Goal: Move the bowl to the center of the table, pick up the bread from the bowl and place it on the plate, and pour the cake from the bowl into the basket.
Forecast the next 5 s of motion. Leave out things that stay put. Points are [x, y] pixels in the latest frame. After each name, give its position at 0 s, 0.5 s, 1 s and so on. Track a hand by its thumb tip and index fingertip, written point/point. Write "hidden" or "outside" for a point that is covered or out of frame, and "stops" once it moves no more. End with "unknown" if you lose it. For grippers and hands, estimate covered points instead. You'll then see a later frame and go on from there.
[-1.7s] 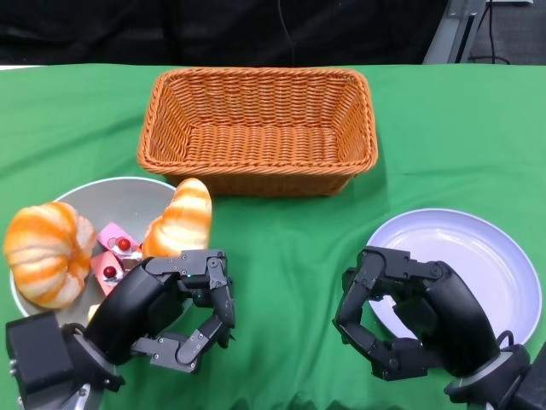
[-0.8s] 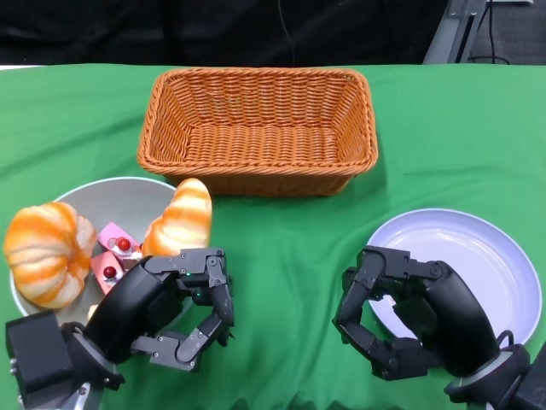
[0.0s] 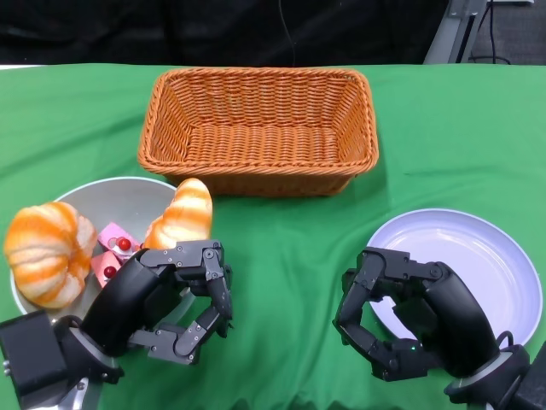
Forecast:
grey bowl: [108, 263] [108, 263] [108, 263] [108, 263] [108, 263] [108, 263] [108, 263] [108, 263] [112, 263] [130, 261] [156, 262]
striped ring-shaped bread: [178, 233] [178, 233] [178, 233] [178, 233] [178, 233] [178, 233] [178, 233] [178, 233] [181, 232] [199, 230] [227, 233]
striped ring-shaped bread: [49, 254] [49, 254] [49, 254] [49, 254] [49, 254] [49, 254] [57, 257] [74, 266] [84, 266] [104, 265] [130, 265]
yellow cake slice: hidden hidden hidden [121, 317] [121, 317] [121, 317] [121, 317] [121, 317] [124, 316] [141, 314] [167, 316]
chocolate cake slice: [147, 266] [147, 266] [147, 266] [147, 266] [147, 266] [147, 266] [147, 266] [147, 266] [150, 266] [166, 264] [191, 266]
bright pink cake slice: [120, 243] [120, 243] [120, 243] [120, 243] [120, 243] [120, 243] [120, 243] [120, 243] [123, 242] [140, 240] [164, 241]
salmon pink cake slice: [111, 277] [111, 277] [111, 277] [111, 277] [111, 277] [111, 277] [111, 277] [111, 277] [114, 276] [132, 275] [157, 277]
left robot hand: [221, 307]/[229, 319] [164, 252]/[172, 253] [106, 197]/[114, 187] [50, 153]/[54, 124] [16, 147]/[9, 96] [18, 176]/[1, 120] [31, 204]/[4, 149] [45, 218]/[12, 169] [58, 212]/[27, 170] [78, 209]/[53, 165] [104, 214]/[82, 163]

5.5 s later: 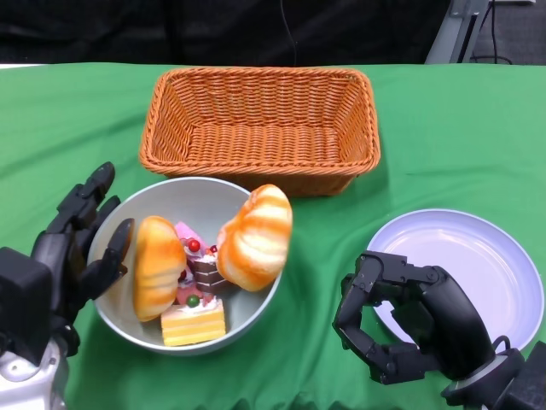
grey bowl: [185, 266] [215, 271] [235, 275] [247, 279] stops
striped ring-shaped bread: [256, 239] [288, 249] [307, 254] [318, 257] stops
striped ring-shaped bread: [159, 267] [187, 270] [205, 274] [216, 277] stops
yellow cake slice: [193, 322] [218, 327] [236, 331] [247, 335] stops
chocolate cake slice: [218, 271] [247, 276] [265, 281] [277, 285] stops
bright pink cake slice: [191, 243] [219, 248] [238, 253] [248, 256] stops
salmon pink cake slice: [183, 281] [211, 287] [229, 291] [240, 295] stops
left robot hand: [131, 220]/[111, 163] [163, 222]/[142, 163] [181, 226]/[166, 166] [191, 227]/[176, 165] [178, 216]/[163, 150] [148, 196]/[146, 152] [132, 189]/[146, 181] [129, 193]/[143, 189] [133, 196]/[147, 192] [138, 197]/[152, 194] [142, 198]/[156, 194]
right robot hand: [342, 328]/[334, 325] [341, 329]/[334, 325] [340, 329]/[333, 325] [340, 327]/[333, 324] [341, 326]/[333, 322] [346, 323]/[338, 320] [355, 326]/[343, 321] [370, 334]/[337, 298] [382, 317]/[328, 241] [376, 279]/[317, 208] [360, 279]/[299, 221]

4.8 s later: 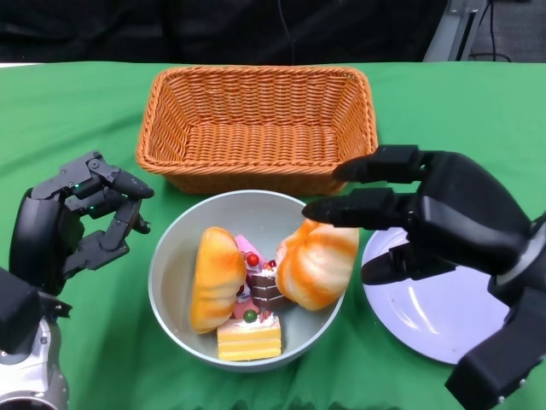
striped ring-shaped bread: [318, 257] [318, 257] [314, 260] [311, 261] [307, 259] [302, 249] [303, 237] [349, 243] [398, 248] [429, 244] [440, 255]
left robot hand: [140, 197]/[154, 194] [145, 199]/[159, 195] [149, 201]/[163, 196] [152, 201]/[165, 196] [155, 201]/[168, 197] [156, 201]/[169, 197] [153, 200]/[166, 195] [149, 198]/[161, 194] [145, 197]/[158, 193] [141, 193]/[154, 189] [139, 190]/[152, 186]
right robot hand: [362, 275]/[302, 212] [357, 285]/[294, 236] [345, 285]/[293, 257] [336, 285]/[292, 263] [323, 283]/[285, 267] [315, 275]/[283, 256] [320, 265]/[290, 239] [364, 275]/[339, 244] [403, 281]/[386, 245] [429, 276]/[416, 241] [436, 284]/[421, 253]

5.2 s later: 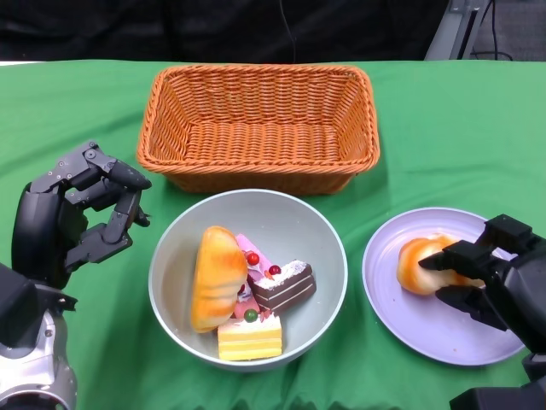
striped ring-shaped bread: [442, 266] [433, 268] [415, 290] [411, 295] stops
lavender plate: [452, 286] [449, 285] [433, 279] stops
left robot hand: [138, 190]/[151, 185] [139, 190]/[151, 185] [141, 191]/[154, 187] [141, 192]/[154, 188] [140, 193]/[153, 189] [141, 195]/[154, 191] [142, 196]/[155, 192] [142, 195]/[154, 190] [137, 191]/[148, 186] [129, 185]/[140, 181] [121, 184]/[131, 179]
right robot hand: [436, 293]/[419, 263] [426, 300]/[407, 271] [409, 342]/[383, 304] [402, 348]/[371, 293] [398, 342]/[361, 270] [373, 311]/[340, 239] [348, 279]/[318, 209] [328, 261]/[294, 197] [300, 269]/[257, 210] [278, 282]/[226, 229] [260, 291]/[204, 244]

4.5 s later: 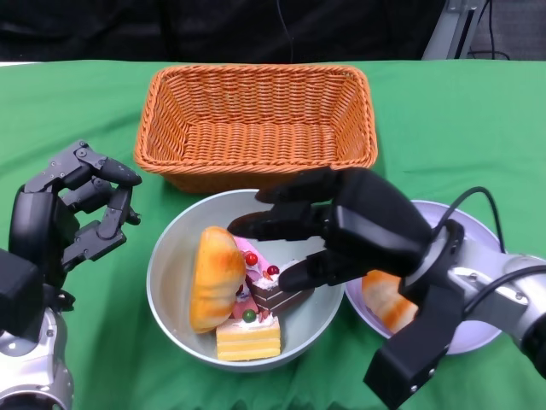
striped ring-shaped bread: [218, 278] [218, 278] [218, 278] [218, 278] [215, 279] [210, 280] [207, 280] [204, 282] [203, 282] [208, 280] [212, 272]
left robot hand: [130, 185]/[141, 181] [122, 184]/[131, 179] [106, 181]/[116, 175] [73, 177]/[86, 170] [62, 177]/[75, 171] [61, 179]/[75, 173] [68, 179]/[79, 168] [79, 179]/[82, 156] [76, 180]/[75, 143] stops
right robot hand: [279, 282]/[228, 228] [261, 291]/[206, 243] [248, 294]/[190, 250] [245, 297]/[188, 257] [243, 305]/[184, 266] [238, 308]/[179, 270] [228, 300]/[175, 272] [220, 298]/[172, 278] [218, 301]/[173, 284] [223, 298]/[182, 284] [230, 290]/[193, 277]

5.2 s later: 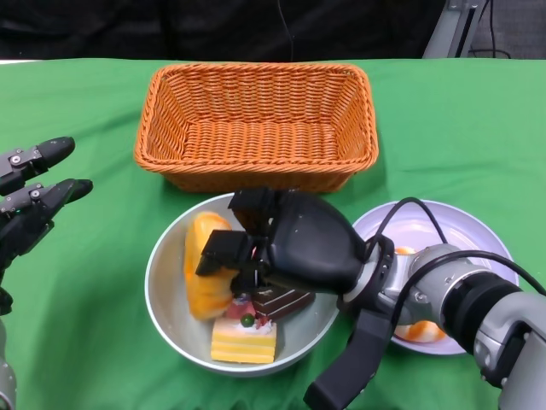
striped ring-shaped bread: [211, 266] [217, 245] [228, 254] [244, 266] [248, 266] [241, 264] [236, 262] [232, 259] stops
left robot hand: [74, 180]/[74, 142] [72, 180]/[72, 141] [73, 180]/[73, 142] [74, 180]/[74, 143] [74, 180]/[74, 144] [75, 181]/[76, 146] [75, 182]/[77, 148] stops
right robot hand: [232, 285]/[197, 272] [243, 265]/[209, 253] [264, 267]/[231, 262] [283, 281]/[253, 277] [290, 286]/[260, 275] [290, 293]/[250, 267] [289, 299]/[240, 258] [290, 306]/[234, 248] [284, 297]/[225, 239] [274, 278]/[212, 230] [264, 286]/[201, 244]

